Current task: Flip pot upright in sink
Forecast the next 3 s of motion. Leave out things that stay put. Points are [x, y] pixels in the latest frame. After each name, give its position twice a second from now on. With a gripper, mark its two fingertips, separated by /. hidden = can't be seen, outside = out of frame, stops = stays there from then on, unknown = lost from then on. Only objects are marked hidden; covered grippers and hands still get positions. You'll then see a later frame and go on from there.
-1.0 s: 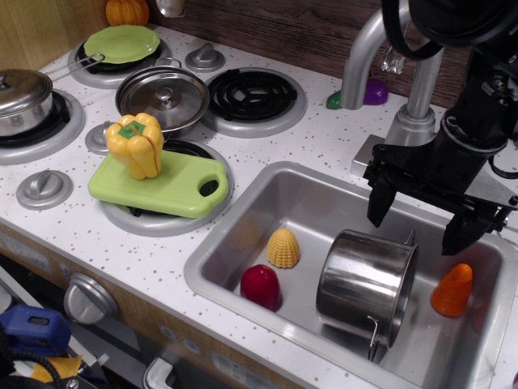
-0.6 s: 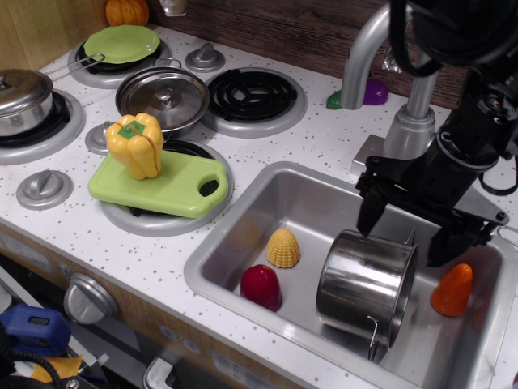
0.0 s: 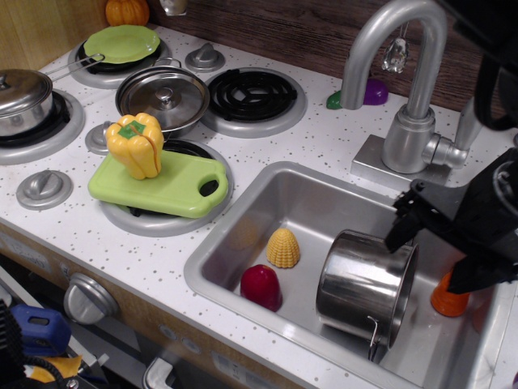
stainless steel pot: [367, 287] [367, 287] [367, 287] [361, 287] [391, 306] [367, 294] [350, 289]
black robot gripper: [390, 251]/[450, 292] [372, 254]/[424, 295] [353, 256]/[398, 297] [339, 252]/[372, 274] [340, 274]/[364, 280] [318, 264]/[346, 288] [299, 250]/[345, 294]

